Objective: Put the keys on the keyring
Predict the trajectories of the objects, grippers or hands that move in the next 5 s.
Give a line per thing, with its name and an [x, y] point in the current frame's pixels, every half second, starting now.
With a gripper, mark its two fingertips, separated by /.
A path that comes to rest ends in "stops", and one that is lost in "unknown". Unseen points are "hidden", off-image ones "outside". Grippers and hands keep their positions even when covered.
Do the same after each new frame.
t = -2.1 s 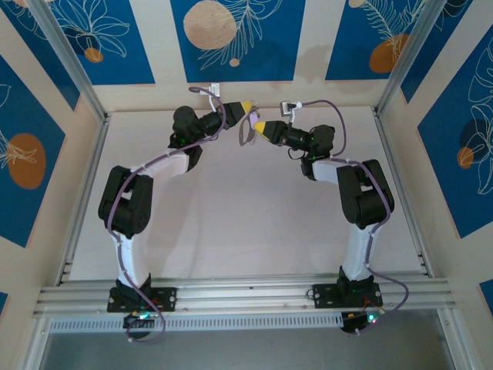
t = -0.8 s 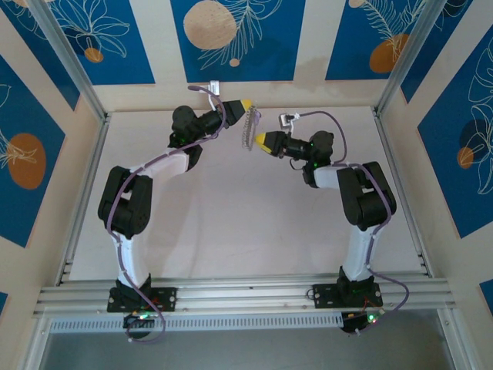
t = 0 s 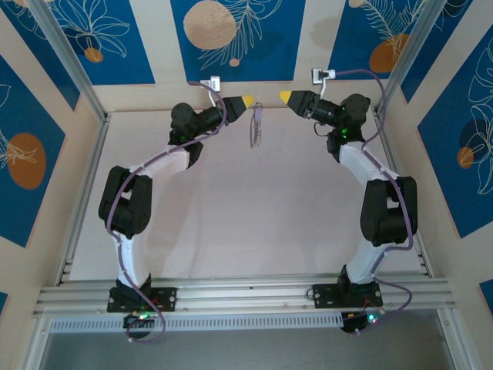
robot's right gripper: [279, 94]/[279, 94] [265, 97]/[265, 98] [260, 98]/[260, 98] [263, 96]/[263, 97] [273, 96]/[272, 98] [266, 98]/[265, 99] [269, 97]/[268, 98] [267, 98]/[265, 99] stops

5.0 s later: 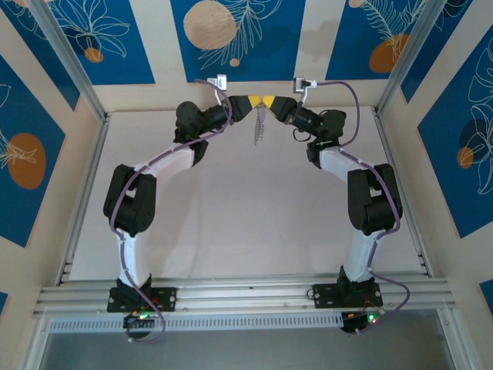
robot's left gripper: [260, 98]/[260, 98] [263, 98]/[263, 98] [265, 99]/[265, 99] [265, 101]/[265, 101] [266, 106]/[266, 106] [261, 94]/[261, 94] [261, 94]/[261, 94] [264, 98]/[264, 98] stops
robot's right gripper: [263, 98]/[263, 98] [264, 98]/[264, 98] [265, 99]/[265, 99] [265, 100]/[265, 100] [277, 101]/[276, 103] [279, 107]/[278, 108] [279, 100]/[281, 100] [267, 106]/[271, 105] stops

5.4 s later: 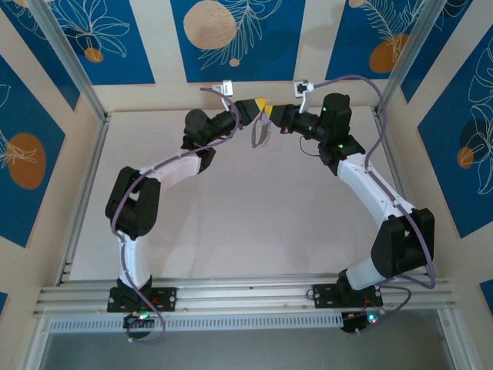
keyring with grey strap and coil: [261, 126] [263, 125] [265, 125] [266, 126] [267, 127] [267, 124] [265, 120] [270, 121] stops
purple-headed key: [264, 118] [266, 116] [268, 116] [269, 118] [270, 120] [271, 119] [269, 117] [272, 118] stops
robot's right gripper: [267, 107]/[267, 107] [275, 107]/[275, 107] [270, 105]/[270, 105] [263, 108]/[263, 108] [263, 113]/[265, 113] [282, 108]/[284, 109] [278, 110]/[280, 110] [270, 110]/[272, 110] [280, 109]/[282, 108] [278, 107]/[280, 107] [277, 104]/[278, 103]

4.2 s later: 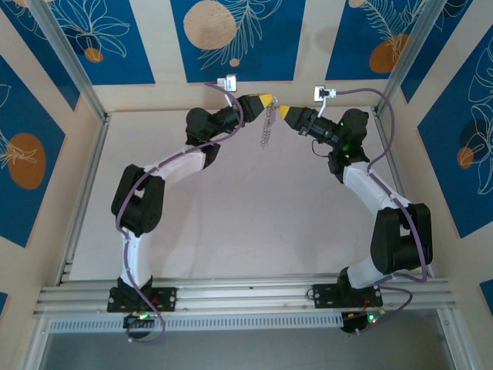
robot's left gripper: [272, 97]/[272, 97] [272, 97]/[272, 97] [272, 96]/[272, 96] [273, 98]/[273, 98] [273, 98]/[273, 98] [273, 98]/[273, 98] [268, 95]/[268, 96] [266, 92]/[264, 96] [267, 104]/[265, 107] stops
robot's right gripper: [280, 107]/[282, 107] [277, 107]/[279, 106] [278, 102]/[279, 101] [277, 96]/[278, 95] [276, 98]/[277, 98] [276, 100]/[276, 100] [281, 95]/[281, 95] [278, 94]/[278, 94] [276, 101]/[276, 100] [270, 108]/[270, 107] [270, 107]/[270, 106]

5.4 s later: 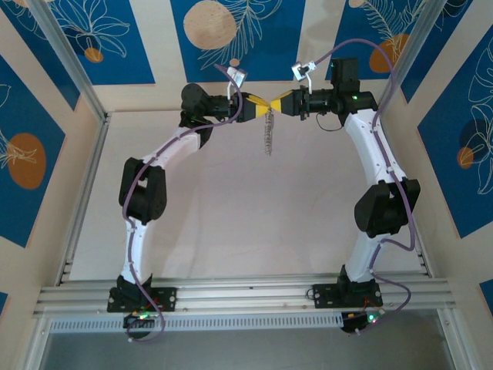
purple-headed key: [270, 123] [272, 122] [271, 121] [270, 120] [270, 118] [273, 113] [273, 113] [275, 112] [279, 110] [281, 104] [282, 102]
robot's left gripper: [269, 107]/[267, 109] [271, 107]/[270, 108] [271, 107]/[271, 107] [271, 107]/[271, 107] [270, 104]/[270, 104] [270, 99]/[270, 99] stops
robot's right gripper: [271, 104]/[271, 104] [270, 104]/[270, 104] [270, 104]/[270, 104] [269, 104]/[270, 102] [286, 110]/[289, 107] [271, 122]/[274, 118] [270, 116]/[273, 112] [272, 112]/[272, 112] [276, 113]/[276, 112] [276, 108]/[277, 107] [278, 106]/[279, 106]

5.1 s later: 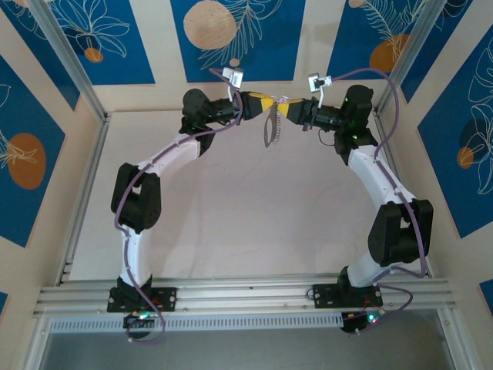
robot's left gripper: [273, 101]/[273, 101] [273, 102]/[273, 102] [273, 101]/[273, 101] [273, 101]/[273, 101] [274, 102]/[274, 102] [274, 102]/[274, 102] [274, 102]/[274, 102] [275, 103]/[275, 103] [275, 102]/[275, 102] [275, 104]/[275, 104] [263, 110]/[264, 114]

